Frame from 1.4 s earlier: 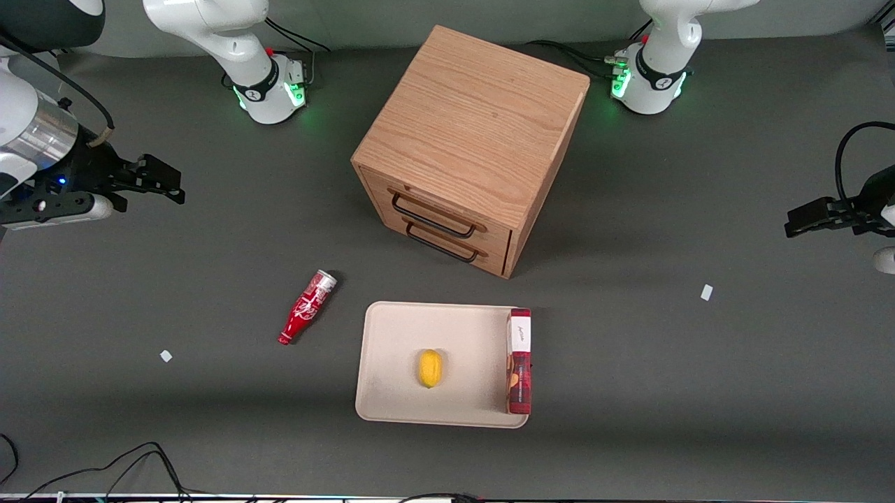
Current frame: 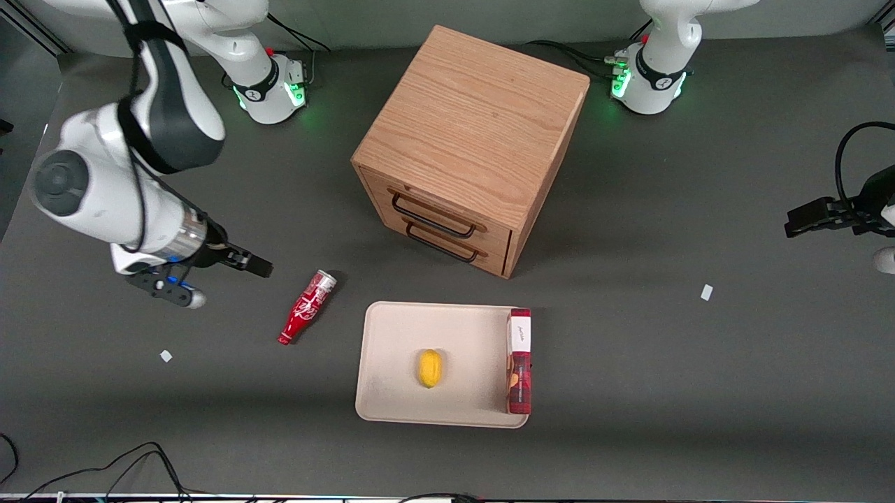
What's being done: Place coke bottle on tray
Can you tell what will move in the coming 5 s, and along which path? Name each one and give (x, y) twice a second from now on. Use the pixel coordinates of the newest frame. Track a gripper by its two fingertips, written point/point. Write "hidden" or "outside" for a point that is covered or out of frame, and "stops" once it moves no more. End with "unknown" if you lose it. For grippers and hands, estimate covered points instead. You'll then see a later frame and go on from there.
red coke bottle: (308, 306) (308, 306) (308, 306) (308, 306) (308, 306) (308, 306) (308, 307) (309, 307) (306, 311) (280, 303) (241, 289)
gripper: (232, 257)/(270, 272) (268, 265)/(302, 281) (279, 277)/(310, 294) (289, 285)/(319, 302) (296, 291)/(325, 308) (298, 296)/(328, 312) (299, 296)/(328, 312) (306, 301)/(323, 311) (304, 304)/(320, 314) (276, 294)/(295, 307) (239, 278)/(261, 291)

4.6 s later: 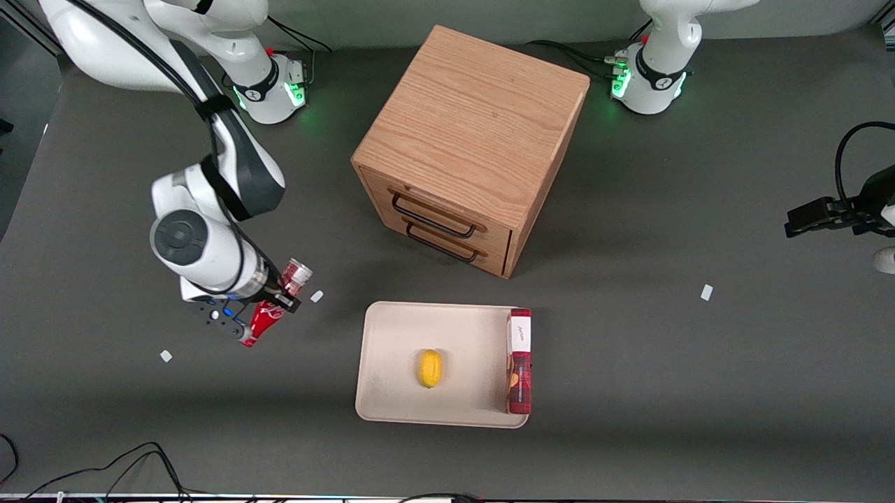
red coke bottle: (277, 302) (239, 289) (278, 310) (317, 332) (357, 353) (371, 360) stops
gripper: (274, 292)/(293, 305) (235, 277)/(257, 291) (223, 286)/(248, 297) (314, 323)/(339, 330) (350, 346)/(373, 348) (363, 353)/(385, 352) (362, 356)/(390, 356) (354, 357)/(392, 357) (352, 359)/(391, 360) (331, 334)/(371, 335) (250, 272)/(295, 273)

